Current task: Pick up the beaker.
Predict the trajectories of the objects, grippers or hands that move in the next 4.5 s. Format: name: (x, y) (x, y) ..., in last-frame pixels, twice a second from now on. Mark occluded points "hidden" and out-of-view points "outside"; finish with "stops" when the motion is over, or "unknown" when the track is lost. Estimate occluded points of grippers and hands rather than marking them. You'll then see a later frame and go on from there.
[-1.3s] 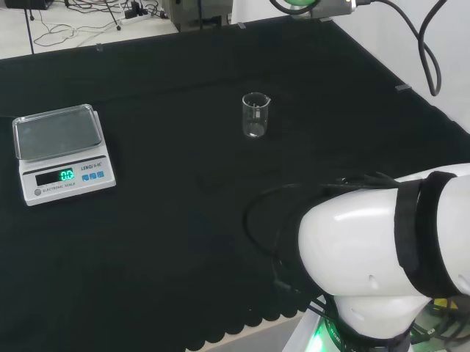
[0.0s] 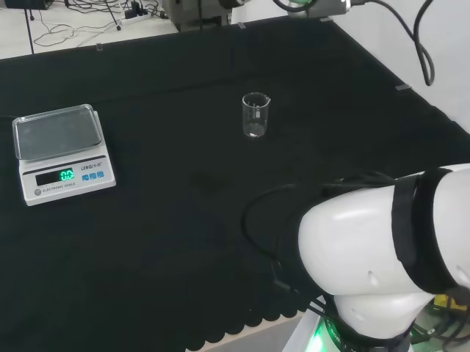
robot's hand: outside (246, 7) (249, 37) (252, 62) (242, 68) (238, 78) (248, 83) (249, 91) (251, 103) (254, 116)

